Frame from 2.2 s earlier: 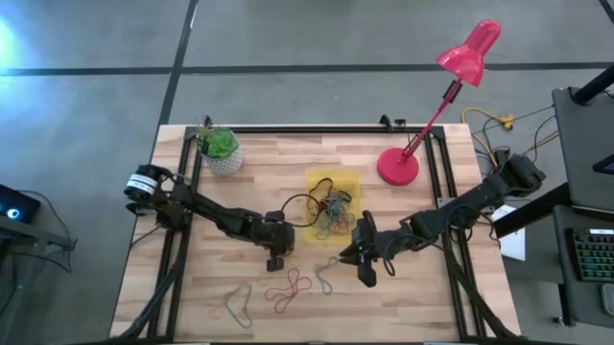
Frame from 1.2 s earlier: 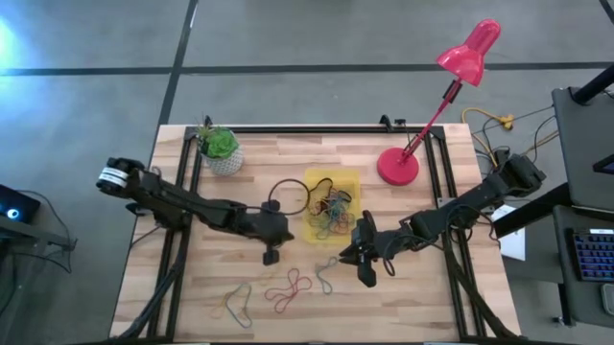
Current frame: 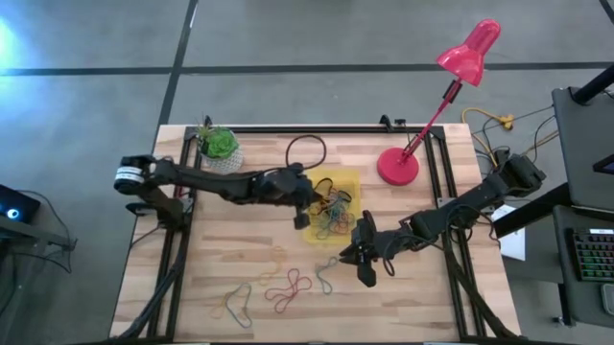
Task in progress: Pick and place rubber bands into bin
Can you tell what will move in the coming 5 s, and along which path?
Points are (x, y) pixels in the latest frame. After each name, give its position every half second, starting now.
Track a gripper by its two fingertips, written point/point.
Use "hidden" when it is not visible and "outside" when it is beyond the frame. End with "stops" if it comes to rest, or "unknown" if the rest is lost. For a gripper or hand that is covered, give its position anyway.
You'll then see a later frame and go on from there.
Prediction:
robot's left gripper: (323, 197)/(323, 197) (326, 197)/(326, 197) (325, 199)/(325, 199) (324, 196)/(325, 202) (297, 227)/(296, 233) (266, 245)/(266, 251) (264, 251)/(264, 257) (267, 252)/(268, 257) stops
robot's right gripper: (339, 260)/(339, 256) (340, 263)/(340, 259) (340, 263)/(340, 259) (340, 263)/(340, 259) (340, 265)/(340, 261) (329, 275)/(327, 267) (326, 278)/(324, 269) (327, 272)/(326, 263) (328, 275)/(326, 267) (324, 283)/(322, 275) (326, 277)/(325, 269)

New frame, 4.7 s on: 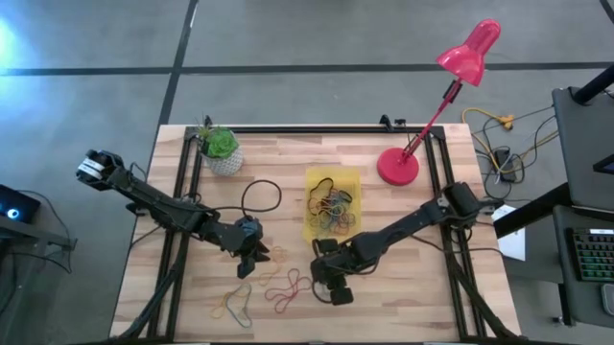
robot's right gripper: (324, 284)/(322, 276) (326, 274)/(326, 266) (328, 271)/(327, 263) (328, 272)/(327, 264) (326, 259)/(327, 250) (329, 267)/(333, 261) (325, 274)/(331, 267) (323, 269)/(333, 263) (322, 266)/(332, 260) (321, 275)/(330, 267) (334, 274)/(342, 265)

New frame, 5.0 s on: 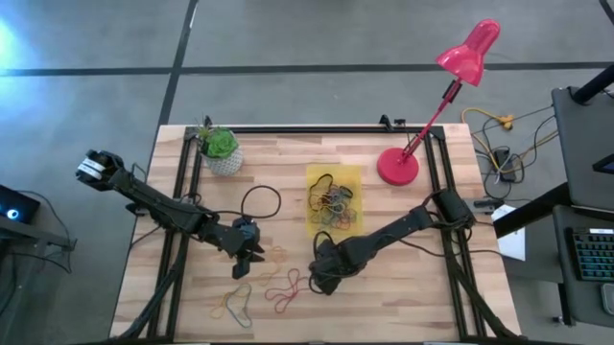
robot's right gripper: (334, 274)/(342, 265) (346, 268)/(352, 261) (347, 268)/(350, 263) (347, 267)/(347, 267) (340, 259)/(340, 259) (336, 239)/(336, 238) (328, 237)/(328, 237) (315, 274)/(315, 274) (322, 273)/(321, 266) (322, 272)/(322, 260) (321, 267)/(321, 255)

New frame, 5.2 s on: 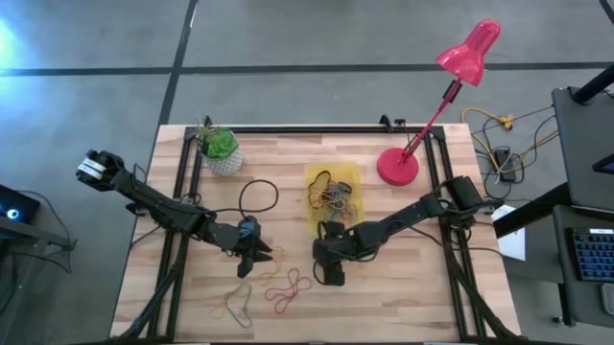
yellow plastic bin: (334, 197) (332, 185) (338, 187) (342, 192) stops
robot's right gripper: (323, 263)/(323, 251) (327, 241)/(329, 229) (326, 258)/(326, 246) (329, 239)/(331, 227) (330, 260)/(337, 250) (329, 263)/(338, 255) (334, 258)/(343, 251) (330, 257)/(339, 250) (336, 256)/(342, 251) (337, 258)/(342, 254) (334, 267)/(341, 260)

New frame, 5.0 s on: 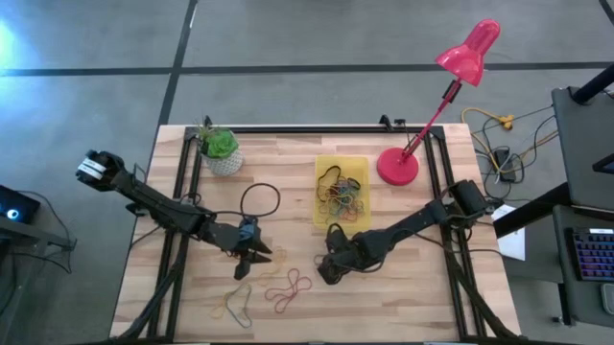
robot's right gripper: (334, 267)/(341, 260) (331, 262)/(340, 255) (327, 258)/(335, 250) (327, 272)/(333, 262) (342, 299)/(345, 288) (354, 289)/(356, 277) (359, 287)/(359, 281) (352, 282)/(352, 282) (337, 230)/(337, 230) (335, 181)/(335, 181) (336, 185)/(337, 184)

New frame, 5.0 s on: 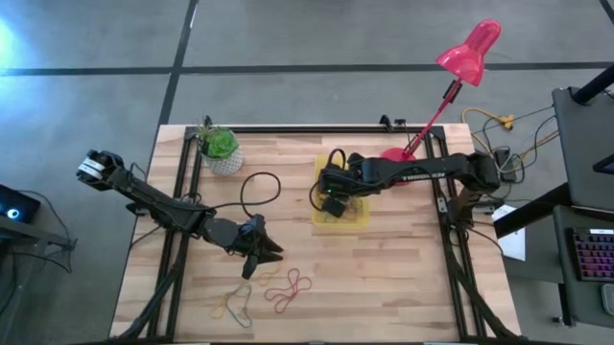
robot's left gripper: (283, 252)/(283, 258) (283, 252)/(283, 258) (266, 248)/(266, 254) (272, 261)/(270, 268) (288, 276)/(284, 282) (295, 277)/(290, 282) (293, 280)/(288, 284) (294, 286)/(289, 290) (292, 284)/(288, 288) (291, 283)/(291, 283) (302, 271)/(302, 271)
robot's right gripper: (336, 185)/(337, 184) (336, 193)/(340, 186) (339, 223)/(341, 213) (352, 268)/(353, 258) (363, 283)/(366, 275) (368, 290)/(370, 282) stops

